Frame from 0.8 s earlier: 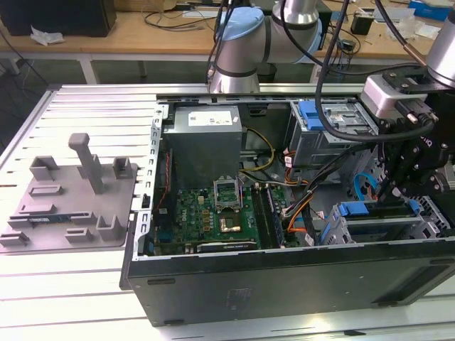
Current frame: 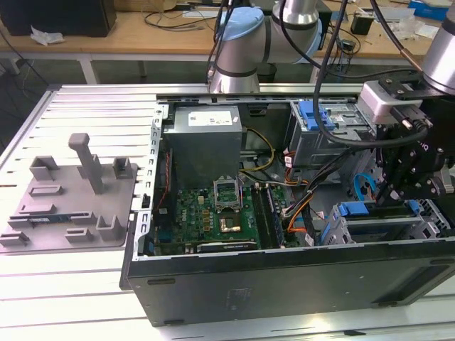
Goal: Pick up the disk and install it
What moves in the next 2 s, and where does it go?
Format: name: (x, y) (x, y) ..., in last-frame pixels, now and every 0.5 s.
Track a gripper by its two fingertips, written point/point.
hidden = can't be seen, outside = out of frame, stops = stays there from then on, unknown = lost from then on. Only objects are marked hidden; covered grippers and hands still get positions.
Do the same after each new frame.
gripper: (382, 197)/(385, 200) (377, 190)/(388, 207) (379, 187)/(390, 204) (382, 181)/(394, 199) (385, 179)/(397, 196)

